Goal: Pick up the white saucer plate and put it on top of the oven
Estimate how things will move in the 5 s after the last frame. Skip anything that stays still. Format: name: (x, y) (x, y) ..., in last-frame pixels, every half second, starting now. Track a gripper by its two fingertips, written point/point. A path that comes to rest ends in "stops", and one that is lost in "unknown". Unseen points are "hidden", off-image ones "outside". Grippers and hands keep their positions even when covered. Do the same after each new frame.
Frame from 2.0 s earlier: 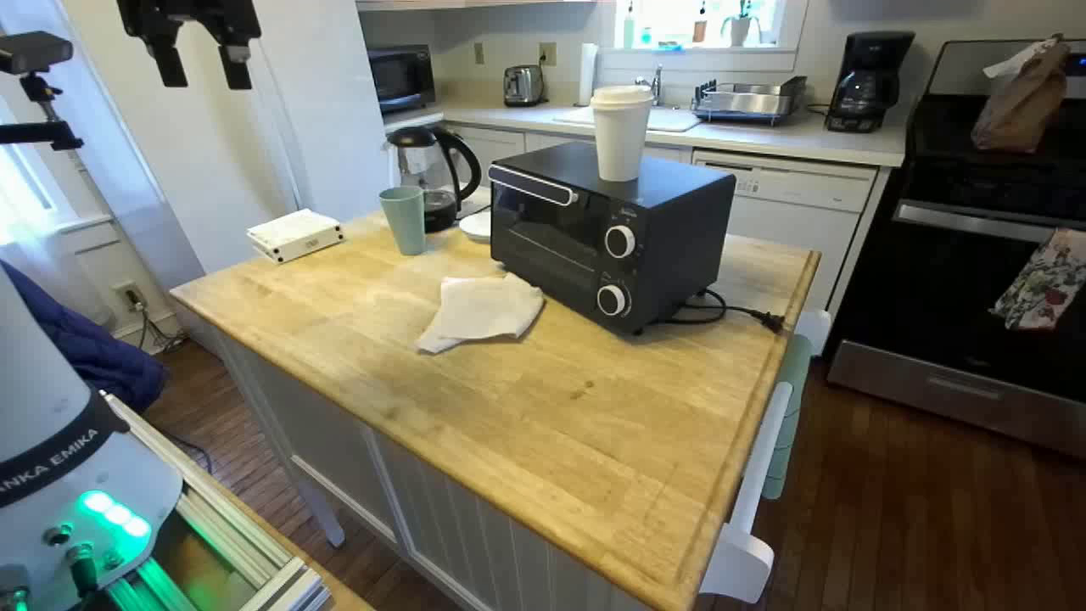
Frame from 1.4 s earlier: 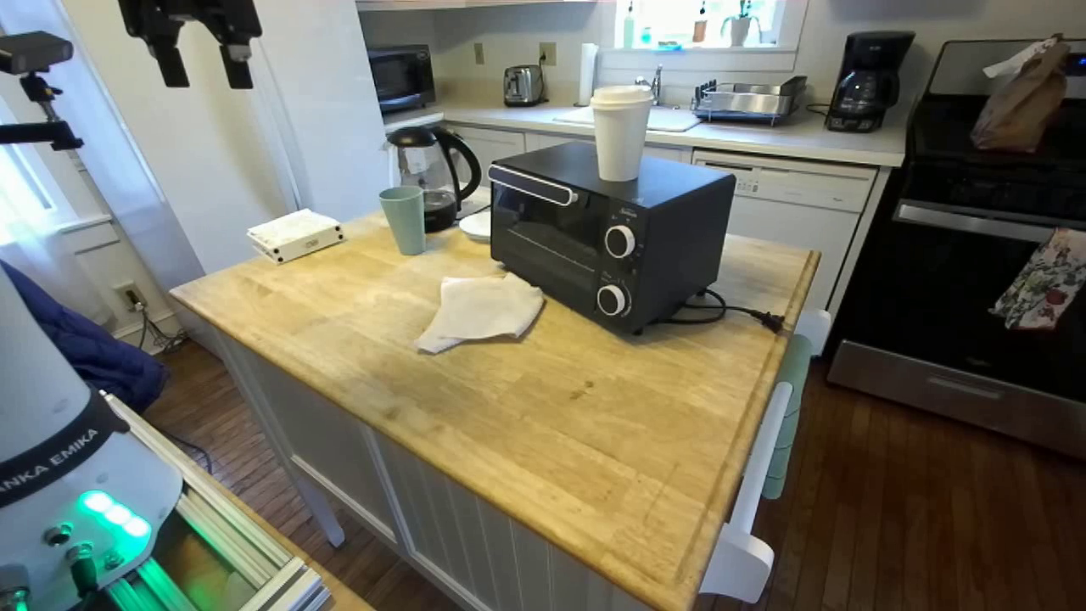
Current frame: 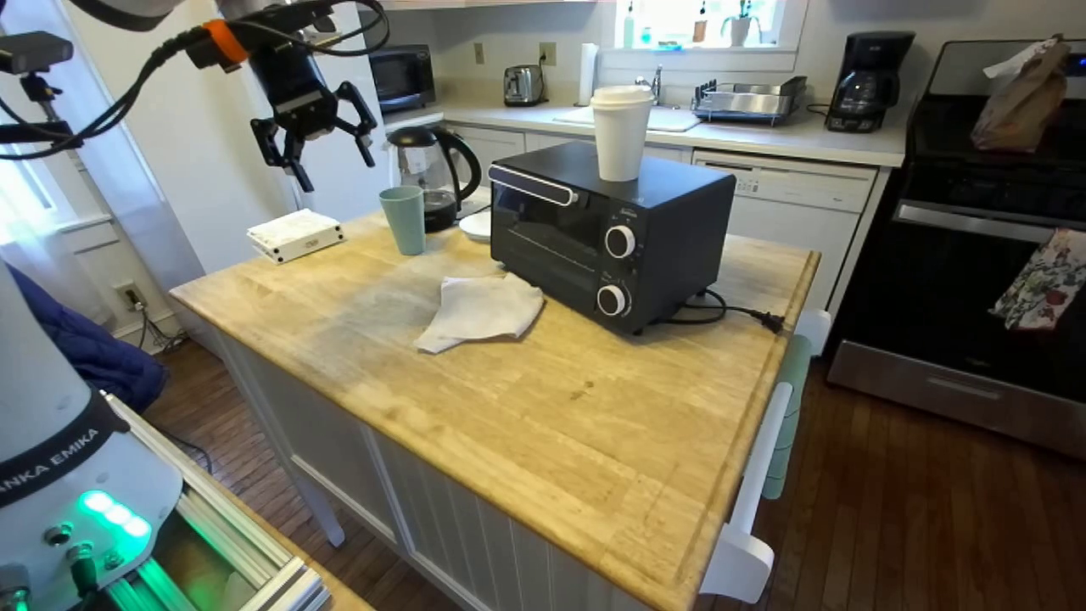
gripper: (371, 165)/(316, 190) (396, 164)/(348, 191) (419, 187)/(373, 211) (425, 181)/(387, 211) (460, 171)/(431, 208) (454, 169)/(429, 208) (449, 160)/(432, 201) (450, 166)/(433, 207) (448, 169)/(439, 211) (450, 190)/(441, 229) (458, 193)/(448, 233)

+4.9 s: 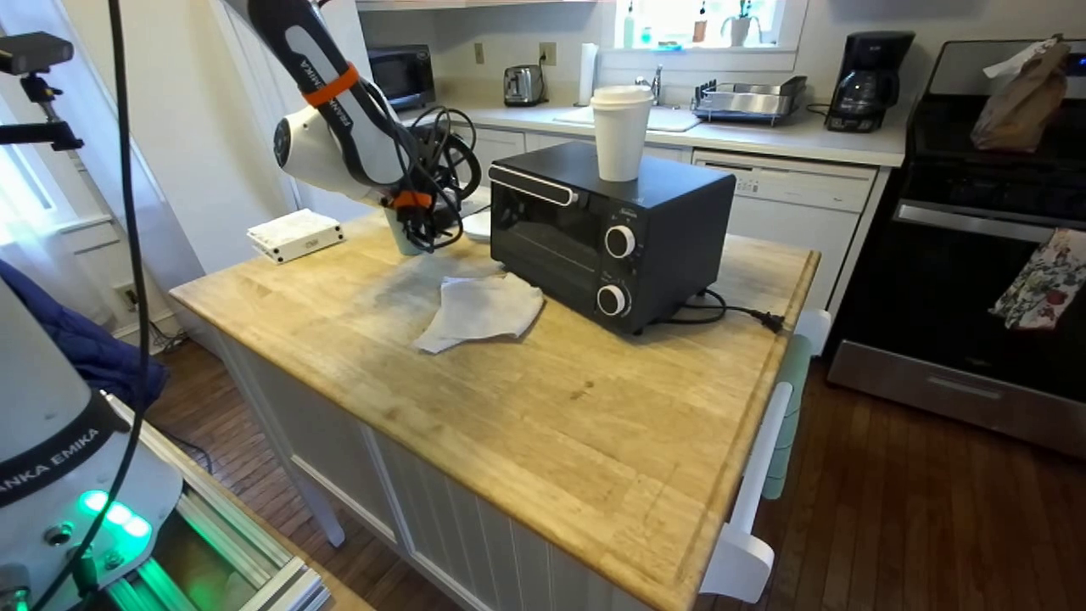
white saucer plate: (494, 222) (494, 222) (494, 222) (494, 222) (494, 222) (494, 222) (494, 222) (495, 218) (494, 205) (491, 186) (487, 162)
gripper: (458, 193)/(447, 233) (459, 192)/(448, 232) (470, 191)/(459, 230) (474, 208)/(465, 242) (469, 205)/(464, 227) (482, 222)/(477, 241) (483, 232)/(482, 235) (481, 224)/(480, 226) (470, 215)/(470, 217) (462, 201)/(462, 204) (457, 181)/(457, 184)

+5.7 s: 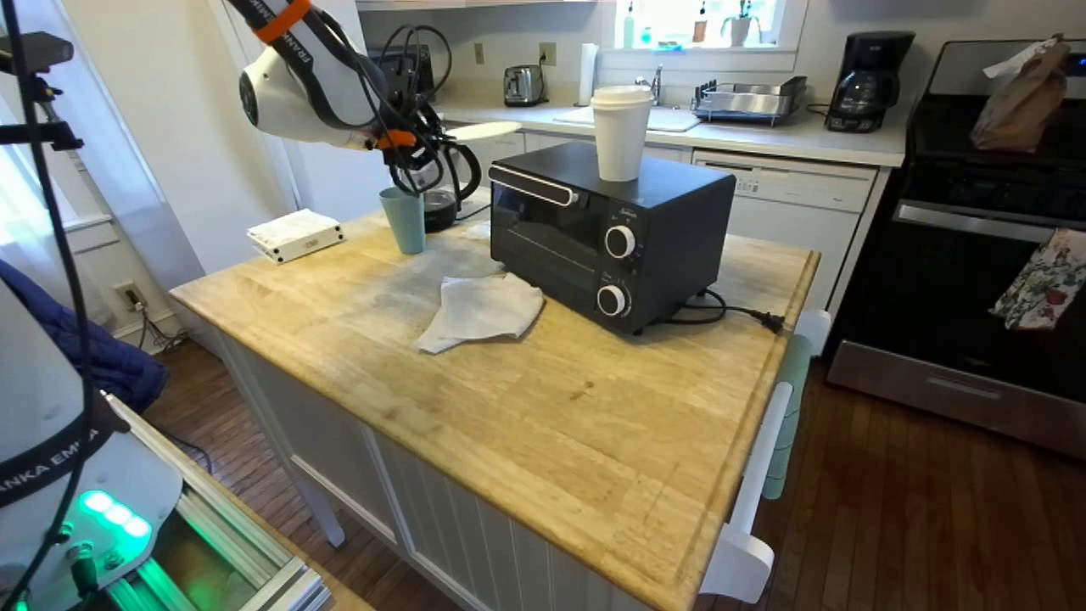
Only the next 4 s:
white saucer plate: (482, 131) (503, 126) (524, 121) (543, 118) (548, 125) (552, 133) (556, 139) (559, 144) (562, 150)
gripper: (450, 140)/(450, 143) (476, 122)/(475, 126) (490, 120)/(490, 124) (504, 127)/(503, 131) (509, 141)/(508, 145) (512, 144)/(511, 148) (520, 145)/(519, 149) (529, 140)/(525, 153) (527, 120)/(515, 161)

